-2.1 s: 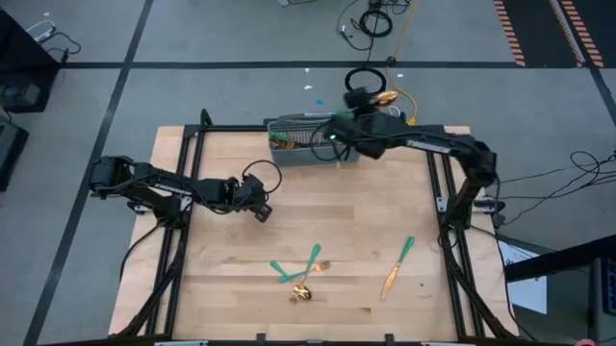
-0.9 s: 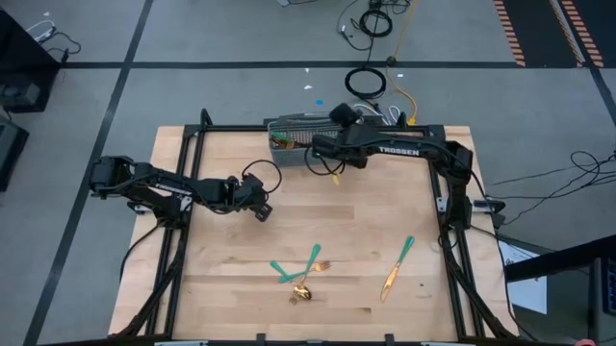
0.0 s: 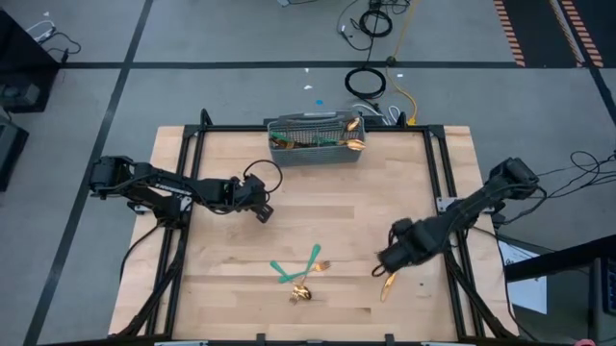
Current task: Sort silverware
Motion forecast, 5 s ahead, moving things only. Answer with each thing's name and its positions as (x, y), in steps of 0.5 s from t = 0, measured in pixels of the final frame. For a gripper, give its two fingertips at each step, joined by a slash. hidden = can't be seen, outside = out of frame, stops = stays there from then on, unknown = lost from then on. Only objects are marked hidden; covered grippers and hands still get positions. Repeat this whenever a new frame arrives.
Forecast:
gold knife with green handle: (398, 268) (398, 268) (396, 269) (395, 269) (383, 239) (368, 201) (336, 153) (314, 116) (296, 126) (290, 134) (288, 136)
robot's left gripper: (262, 197)/(262, 197) (265, 198)/(265, 198) (266, 198)/(266, 198) (267, 197)/(267, 198) (267, 197)/(267, 198) (267, 197)/(267, 198) (267, 197)/(267, 197) (266, 194)/(266, 194) (266, 193)/(266, 193) (266, 193)/(266, 194) (271, 230)/(271, 230)
robot's right gripper: (406, 257)/(417, 253) (395, 265)/(411, 265) (394, 261)/(406, 263) (397, 257)/(397, 257) (387, 236)/(387, 236) (369, 206)/(369, 206) (336, 153)/(336, 153) (311, 111)/(311, 111) (296, 122)/(296, 122) (295, 131)/(302, 124) (327, 221)/(325, 208)

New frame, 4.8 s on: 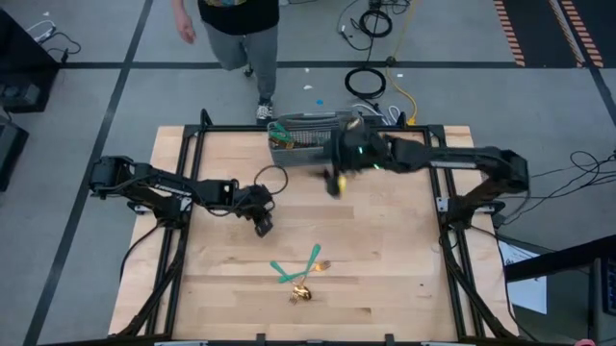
gold fork with green handle: (306, 274) (306, 274) (306, 274) (306, 274) (307, 274) (321, 262) (334, 250) (328, 210) (292, 147) (281, 133) (278, 132)
gold spoon with green handle: (291, 281) (291, 281) (291, 281) (291, 281) (291, 281) (304, 274) (318, 268) stops
gold fork with green handle: (304, 272) (304, 272) (304, 272) (304, 272) (304, 272) (311, 261) (318, 249) stops
robot's left gripper: (270, 214)/(271, 214) (270, 235)/(270, 235) (268, 242)/(268, 242) (268, 243)/(268, 243) (268, 241)/(268, 242) (269, 239)/(269, 240) (270, 237)/(270, 237) (270, 233)/(271, 233) (271, 230)/(271, 230) stops
robot's right gripper: (305, 171)/(307, 160) (320, 258)/(316, 246) (313, 273)/(307, 262) (311, 275)/(304, 265) (311, 270)/(307, 261) (313, 260)/(313, 260) (341, 237)/(341, 237) (338, 193)/(338, 193) (291, 139)/(291, 139) (275, 138)/(275, 138) (269, 133)/(269, 133)

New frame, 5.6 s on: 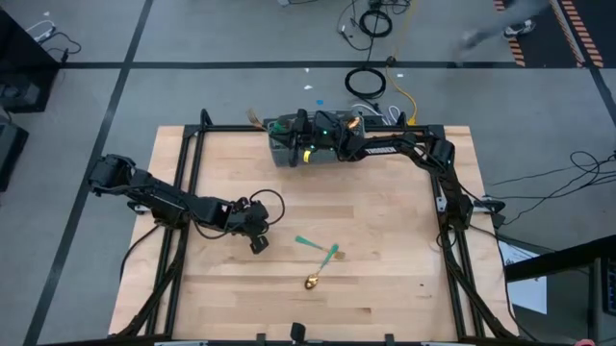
gold fork with green handle: (273, 131) (282, 134) stops
gold spoon with green handle: (321, 267) (321, 267) (321, 267) (321, 267) (321, 266) (319, 263) (317, 242) (317, 155) (327, 110) (322, 120) (318, 131)
robot's right gripper: (271, 138)/(271, 137) (271, 138)/(272, 134) (322, 201)/(321, 196) (330, 265)/(326, 260) (323, 273)/(319, 268) (322, 272)/(318, 268) (316, 256)/(316, 256) (305, 162)/(305, 162) (326, 108)/(326, 108) (321, 114)/(321, 114) (321, 113)/(323, 111)

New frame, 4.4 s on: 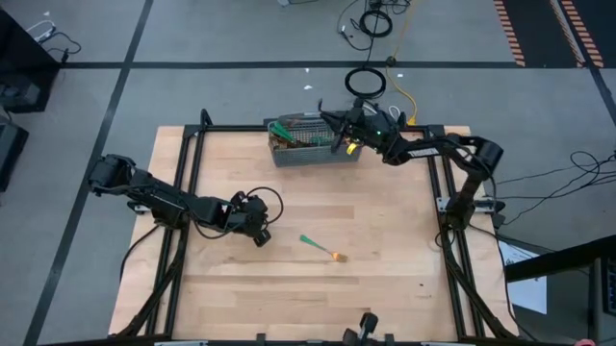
gold spoon with green handle: (322, 117) (319, 131) stops
gold fork with green handle: (323, 249) (323, 249) (323, 249) (323, 249) (324, 250) (328, 257) (335, 264) stops
robot's right gripper: (321, 113)/(321, 113) (320, 115)/(321, 113) (329, 113)/(332, 108) (340, 220)/(340, 213) (336, 262)/(336, 255) (343, 262)/(344, 254) (345, 256)/(346, 248) (352, 239)/(355, 232) (346, 240)/(349, 232) (345, 248)/(347, 241) (337, 232)/(337, 232)

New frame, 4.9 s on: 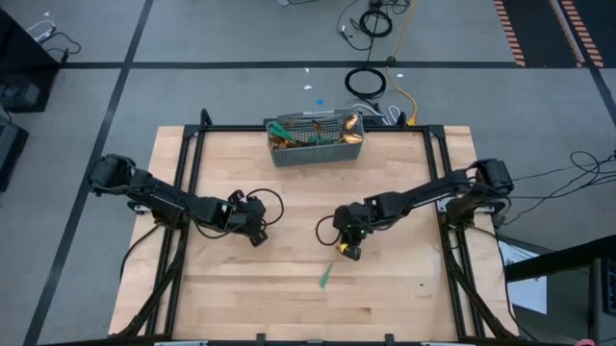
gold fork with green handle: (331, 265) hidden hidden hidden (292, 137) hidden hidden hidden hidden hidden (287, 137)
robot's left gripper: (263, 215)/(263, 215) (263, 214)/(263, 215) (263, 210)/(263, 211) (262, 210)/(263, 210) (262, 209)/(262, 209) (262, 208)/(262, 208) (260, 207)/(260, 208) (259, 207)/(260, 208) (257, 207)/(257, 208) (260, 207)/(261, 208) (262, 187)/(262, 187)
robot's right gripper: (342, 241)/(342, 241) (319, 149)/(319, 149) (305, 120)/(305, 120) (291, 122)/(291, 122) (286, 117)/(286, 117) (280, 129)/(280, 129) (279, 130)/(279, 130) (276, 119)/(276, 119) (281, 129)/(281, 129) (282, 137)/(282, 127) (364, 171)/(359, 160)

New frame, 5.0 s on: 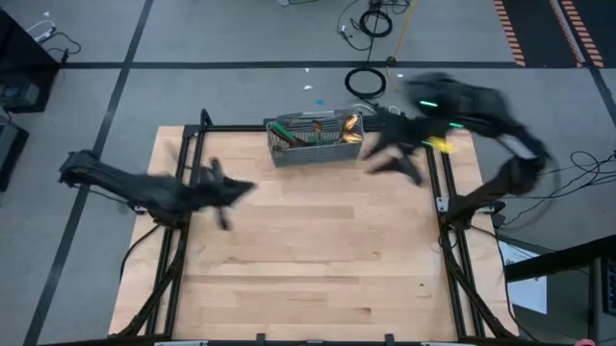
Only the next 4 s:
robot's left gripper: (262, 187)/(262, 187) (189, 163)/(189, 164) (214, 181)/(214, 182) (239, 204)/(239, 204) stops
robot's right gripper: (364, 171)/(359, 160) (418, 193)/(414, 183) (417, 207)/(412, 200) (405, 213)/(401, 206) (395, 219)/(392, 213) stops

